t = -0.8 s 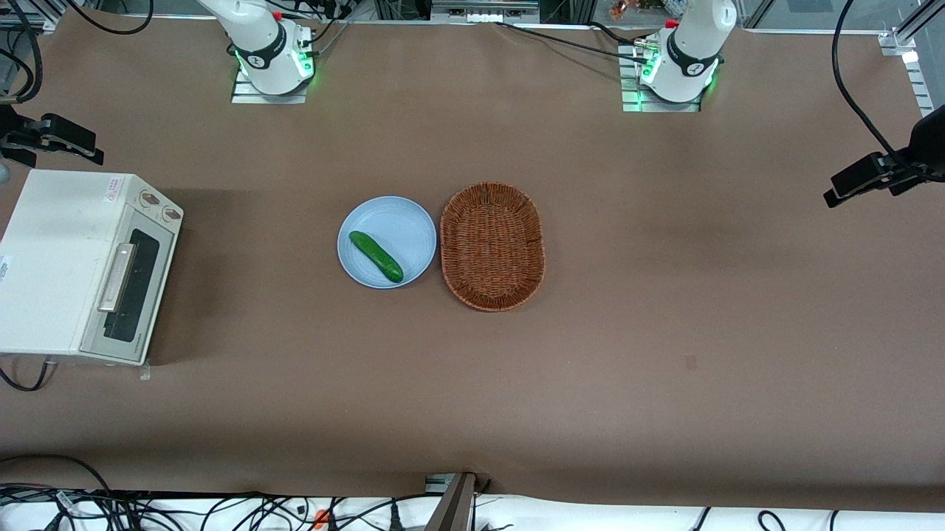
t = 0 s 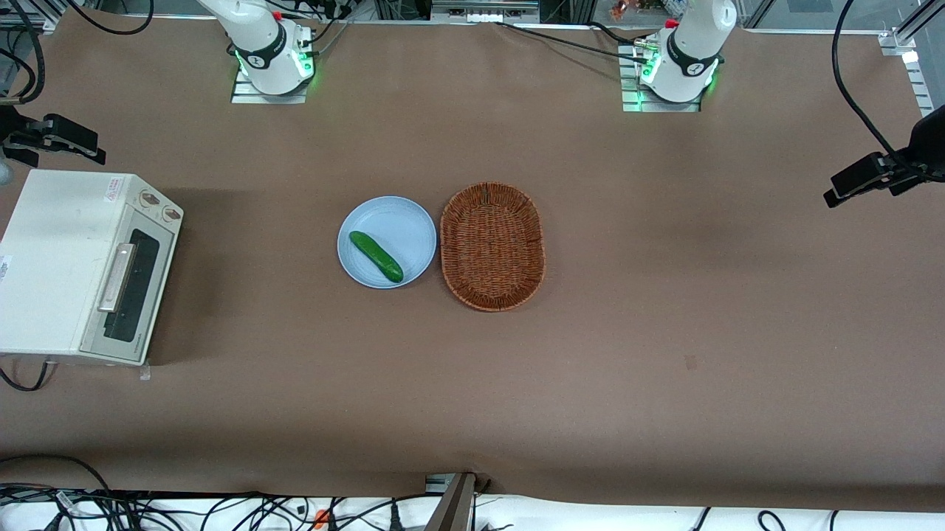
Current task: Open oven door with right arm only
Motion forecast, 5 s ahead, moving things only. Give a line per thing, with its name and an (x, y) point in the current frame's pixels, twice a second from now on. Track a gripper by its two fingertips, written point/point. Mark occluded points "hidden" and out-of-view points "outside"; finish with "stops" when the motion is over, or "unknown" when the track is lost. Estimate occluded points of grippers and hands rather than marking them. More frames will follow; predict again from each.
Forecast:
gripper: (41, 162)/(101, 160) (44, 160)/(104, 157) (47, 159)/(107, 156) (77, 169)/(134, 164) (136, 209)/(167, 207) (134, 245)/(134, 245) (124, 274)/(125, 274) (116, 274)/(117, 274) (116, 274)/(117, 274) (124, 275)/(125, 275) (143, 277)/(143, 277)

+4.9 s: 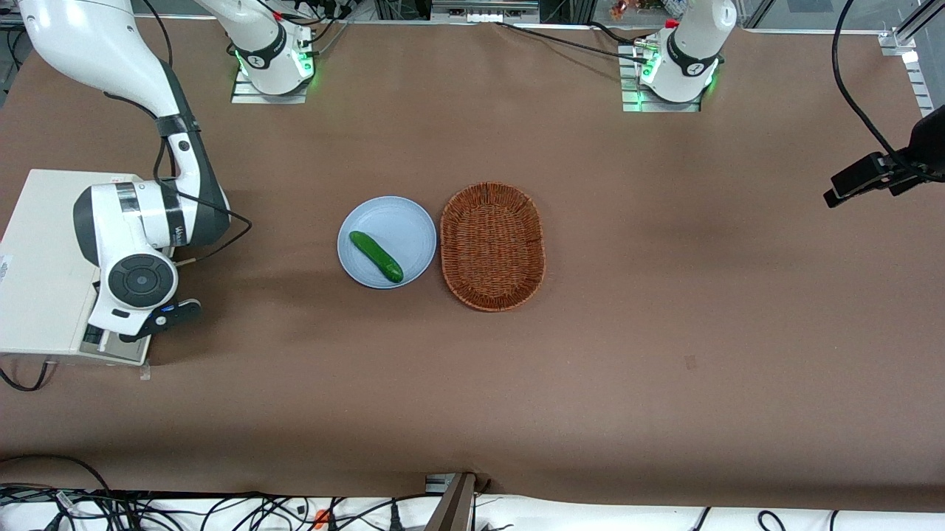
toaster oven door: (136, 285) (158, 288) (180, 291) (189, 295) stops
gripper: (138, 277)/(139, 276) (174, 283)/(175, 283) (219, 294)/(219, 294) (232, 298)/(232, 298) (235, 297)/(236, 297) (243, 285)/(244, 285) (253, 278)/(253, 278) (234, 281)/(234, 281) (190, 262)/(205, 262) (119, 207)/(170, 205) (67, 146)/(124, 145)

